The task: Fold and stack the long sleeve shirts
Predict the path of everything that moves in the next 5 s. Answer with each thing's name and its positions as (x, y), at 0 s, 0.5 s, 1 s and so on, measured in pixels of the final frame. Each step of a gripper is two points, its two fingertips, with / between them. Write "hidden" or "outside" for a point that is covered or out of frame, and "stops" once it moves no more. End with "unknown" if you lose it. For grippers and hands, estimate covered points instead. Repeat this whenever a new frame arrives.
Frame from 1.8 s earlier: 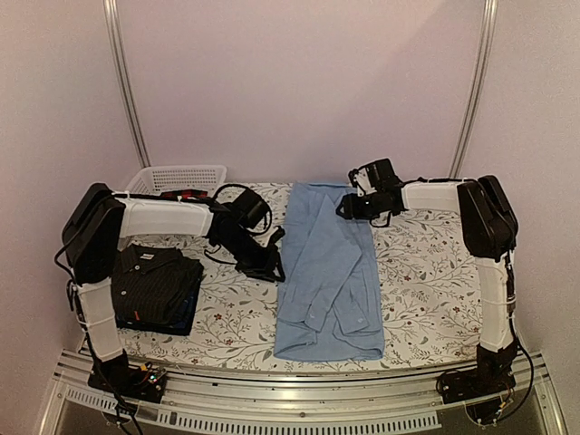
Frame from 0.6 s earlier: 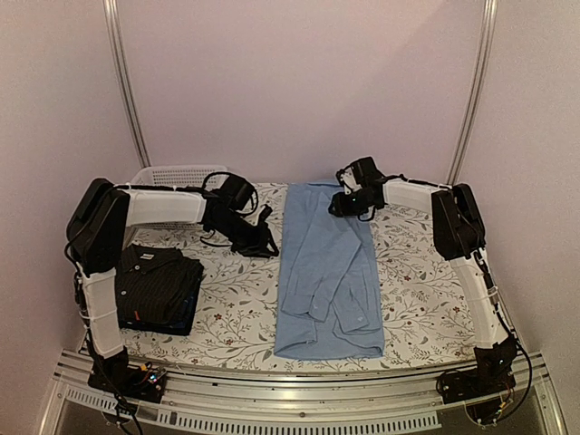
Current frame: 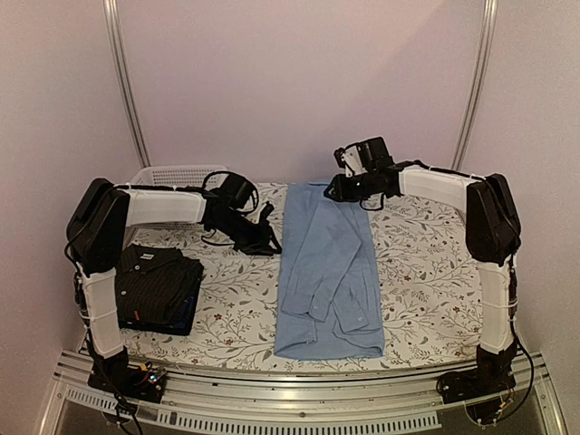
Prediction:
robot's left gripper: (273, 253)/(280, 251) (278, 252)/(285, 250) (284, 255)/(291, 253) (286, 255)/(293, 253) (285, 260)/(292, 258) (285, 263)/(291, 261) (285, 263)/(291, 261) (285, 263)/(291, 261) (282, 265)/(288, 263) (278, 281)/(285, 279) (295, 308)/(303, 306)
robot's right gripper: (326, 193)/(332, 194) (323, 210)/(327, 212) (329, 208)/(332, 211) (334, 197)/(337, 200) (337, 236)/(340, 239) (339, 232)/(343, 235) (345, 241)/(348, 244) (323, 215)/(326, 218) (313, 227)/(317, 230) (324, 213)/(328, 217) (350, 293)/(355, 296)

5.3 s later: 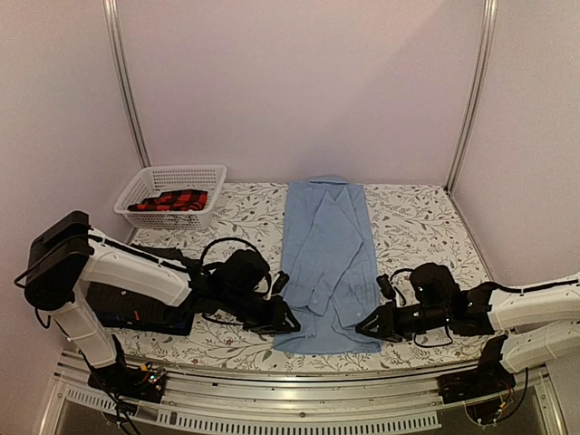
light blue long sleeve shirt: (328, 269) (328, 269) (328, 269) (328, 269) (328, 269) (328, 269) (328, 272) (324, 265) (320, 250) (311, 244) (305, 255)
robot's left gripper: (292, 330)/(300, 329) (288, 339)/(296, 337) (286, 334)/(295, 332) (273, 310)/(286, 306) (274, 309)/(288, 305) (282, 308)/(290, 305) (286, 313)/(286, 313) (283, 317)/(283, 317) (289, 248)/(289, 248) (274, 259)/(274, 259) (260, 274)/(262, 272)
robot's right gripper: (356, 330)/(362, 332) (368, 343)/(375, 345) (374, 334)/(384, 337) (382, 312)/(394, 317) (376, 321)/(387, 326) (373, 319)/(383, 323) (377, 327)/(377, 327) (380, 315)/(380, 315) (366, 244)/(366, 244) (356, 254)/(356, 254) (349, 262)/(351, 263)

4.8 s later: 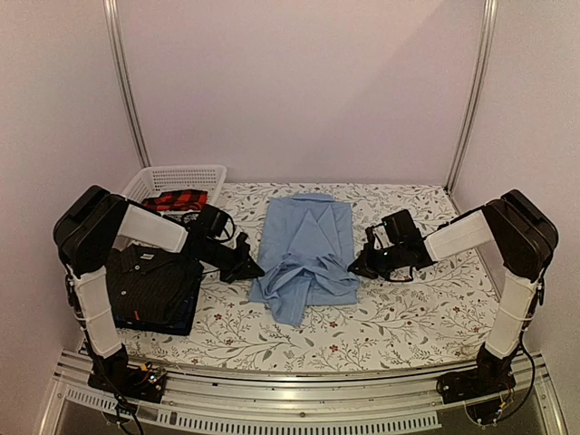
robot's left gripper: (262, 274)/(262, 274) (250, 263)/(265, 254) (248, 280)/(265, 276) (259, 292)/(273, 291) (269, 261)/(271, 260) (257, 244)/(269, 237) (243, 231)/(258, 223) (239, 257)/(245, 254) (271, 258)/(277, 256) (282, 238)/(288, 236) (265, 226)/(271, 224)
robot's right gripper: (351, 268)/(351, 268) (345, 250)/(358, 256) (343, 258)/(363, 260) (348, 274)/(364, 273) (339, 247)/(339, 247) (330, 226)/(348, 229) (323, 231)/(330, 231) (313, 238)/(315, 238) (310, 230)/(318, 231) (310, 209)/(322, 210) (299, 239)/(307, 239)

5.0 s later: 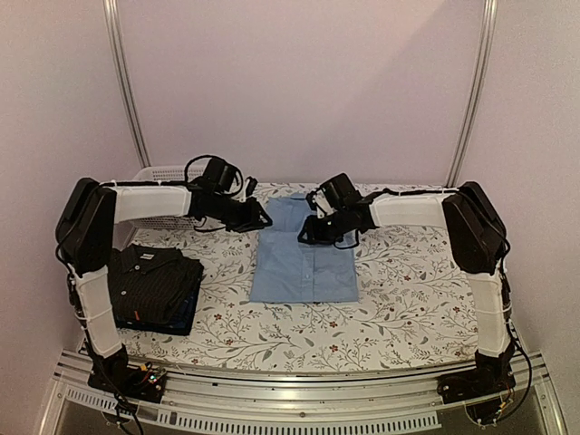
robot's left gripper: (265, 226)/(271, 224) (267, 248)/(271, 246) (266, 248)/(270, 246) (264, 247)/(269, 245) (263, 246)/(271, 243) (263, 292)/(271, 290) (255, 290)/(263, 288) (244, 296)/(252, 294) (238, 294)/(247, 292) (238, 295)/(247, 293) (241, 305)/(250, 303)
robot's right gripper: (299, 239)/(307, 239) (305, 244)/(313, 245) (325, 240)/(332, 241) (336, 246)/(343, 248) (317, 253)/(325, 253) (333, 296)/(340, 297) (347, 306)/(355, 308) (352, 305)/(360, 306) (349, 306)/(356, 307) (348, 308)/(349, 308) (353, 309)/(353, 309)

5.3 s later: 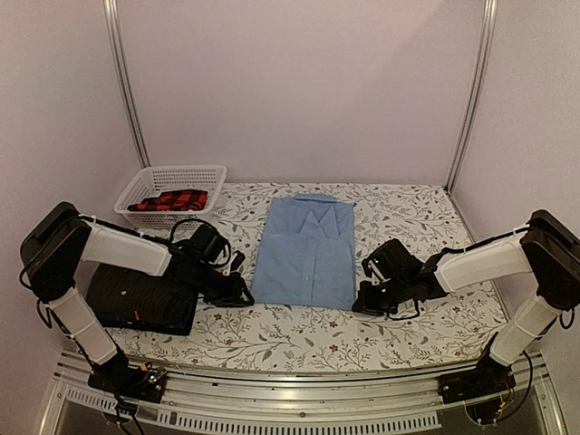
light blue long sleeve shirt: (307, 254) (309, 254) (309, 264) (304, 265) (303, 258) (311, 267) stops
robot's left gripper: (245, 304)/(253, 303) (250, 302)/(253, 302) (256, 305)/(256, 305) (245, 298)/(245, 298) (262, 220)/(262, 220) (261, 248)/(261, 248) (268, 229)/(268, 229) (257, 247)/(257, 247) (235, 231)/(250, 227) (276, 259)/(280, 259) (261, 268)/(264, 268)
robot's right gripper: (353, 309)/(353, 309) (353, 309)/(353, 309) (359, 318)/(359, 318) (350, 302)/(350, 302) (344, 217)/(344, 217) (348, 241)/(348, 241) (357, 221)/(357, 221) (348, 230)/(349, 231) (337, 222)/(345, 223) (315, 234)/(319, 234) (322, 238)/(328, 239)

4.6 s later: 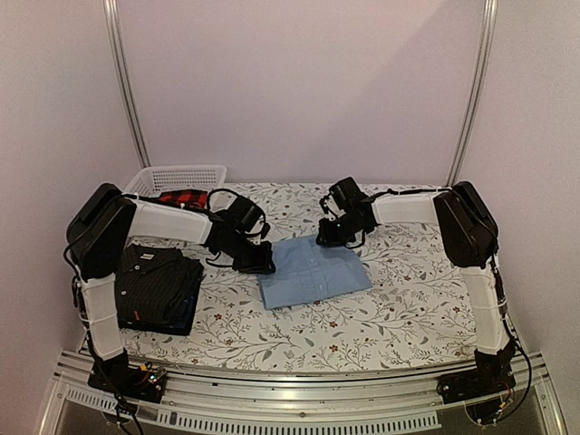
robot's left gripper: (269, 270)/(274, 270) (258, 259)/(262, 259) (260, 241)/(264, 240) (272, 235)/(275, 234) (268, 242)/(271, 241) (257, 231)/(262, 230) (266, 286)/(271, 286) (256, 278)/(263, 277) (251, 278)/(262, 274) (255, 275)/(266, 271) (262, 273)/(266, 271)
robot's right gripper: (319, 240)/(325, 240) (328, 239)/(337, 239) (343, 225)/(352, 226) (344, 230)/(350, 231) (345, 237)/(354, 238) (315, 243)/(333, 241) (304, 282)/(330, 275) (306, 280)/(335, 272) (310, 273)/(338, 267) (309, 274)/(338, 268) (309, 256)/(340, 251)

